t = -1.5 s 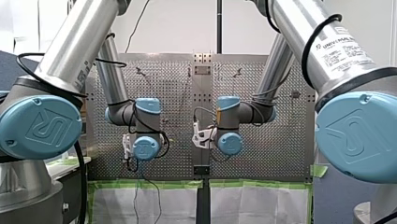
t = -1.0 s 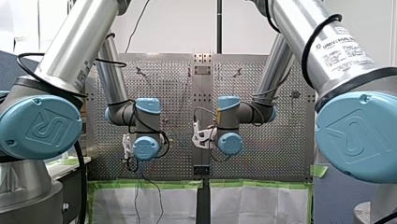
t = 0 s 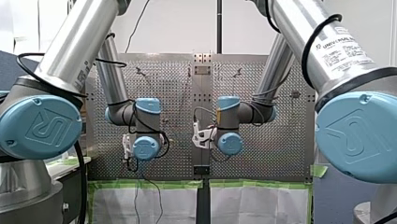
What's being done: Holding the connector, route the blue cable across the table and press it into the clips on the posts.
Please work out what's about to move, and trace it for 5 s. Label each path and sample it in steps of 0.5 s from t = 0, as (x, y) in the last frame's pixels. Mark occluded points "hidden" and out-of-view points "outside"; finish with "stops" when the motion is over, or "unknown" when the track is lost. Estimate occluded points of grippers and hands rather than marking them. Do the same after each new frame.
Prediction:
blue cable: (144, 178) (144, 178) (144, 178) (144, 178) (144, 178) (144, 178) (143, 177) (142, 176) (140, 169) (137, 158) (134, 147)
robot's left gripper: (162, 135) (162, 135) (162, 135) (162, 135) (162, 135) (159, 136) (151, 141) (149, 137) (144, 122) (138, 101) (134, 88)
robot's right gripper: (212, 133) (212, 133) (212, 133) (212, 133) (212, 133) (212, 135) (217, 165) (215, 164) (201, 137) (190, 103) (185, 82)

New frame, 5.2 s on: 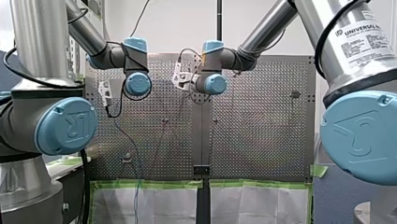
blue cable: (133, 142) (129, 138) (126, 134) (126, 130) (126, 129) (124, 130) (123, 131) (125, 128) (129, 125) (133, 124) (132, 123)
robot's left gripper: (131, 86) (127, 80) (128, 71) (127, 70) (124, 68) (125, 70) (125, 76) (126, 78) (125, 80) (126, 83) (132, 72)
robot's right gripper: (183, 85) (177, 81) (172, 82) (171, 78) (165, 78) (166, 65) (167, 65) (169, 68) (172, 73) stops

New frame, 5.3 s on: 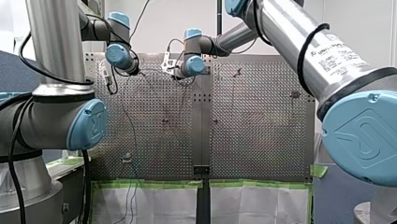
blue cable: (131, 123) (132, 122) (132, 121) (132, 121) (132, 122) (131, 124) (131, 127) (132, 130) (135, 138) (130, 145) (121, 148)
robot's left gripper: (135, 67) (144, 67) (147, 67) (151, 68) (153, 72) (153, 72) (152, 77) (150, 84) (147, 101) (149, 106) (151, 118)
robot's right gripper: (174, 75) (175, 76) (176, 76) (176, 76) (176, 77) (176, 77) (176, 78) (176, 87) (178, 94) (179, 107) (181, 118)

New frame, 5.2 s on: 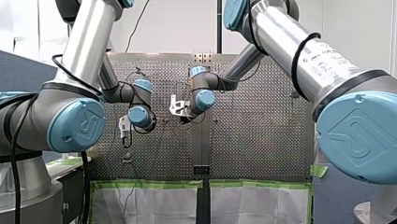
blue cable: (117, 149) (120, 147) (122, 144) (125, 142) (127, 140) (125, 139) (124, 137) (123, 133) (123, 129) stops
robot's left gripper: (151, 124) (154, 123) (152, 120) (151, 122) (151, 122) (151, 126) (150, 123) (157, 118) (165, 110) (174, 114) (177, 116)
robot's right gripper: (182, 119) (183, 118) (186, 119) (191, 119) (194, 119) (194, 119) (195, 119) (195, 119) (196, 120) (197, 117) (197, 115)

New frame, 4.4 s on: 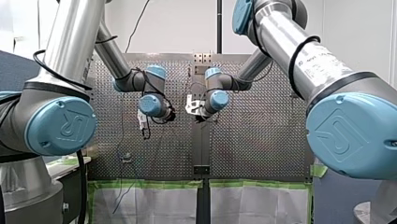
blue cable: (123, 129) (123, 129) (123, 129) (123, 129) (123, 128) (124, 126) (126, 123) (128, 118) (134, 115) (133, 117) (132, 118)
robot's left gripper: (173, 113) (177, 117) (178, 117) (178, 118) (179, 118) (177, 114) (172, 98) (169, 79) (169, 59) (173, 69) (176, 70)
robot's right gripper: (197, 119) (197, 115) (197, 115) (197, 115) (197, 115) (197, 107) (196, 86) (197, 66) (199, 66) (203, 66) (206, 69)

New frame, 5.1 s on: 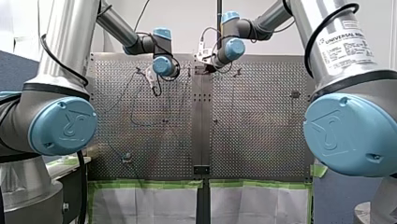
blue cable: (132, 118) (135, 116) (138, 115) (140, 114) (138, 116) (135, 116) (136, 116) stops
robot's left gripper: (176, 70) (178, 77) (175, 74) (176, 76) (176, 80) (177, 74) (182, 63) (197, 60) (201, 68) (201, 62) (205, 67)
robot's right gripper: (207, 69) (211, 72) (217, 74) (218, 74) (218, 73) (220, 70) (221, 70) stops

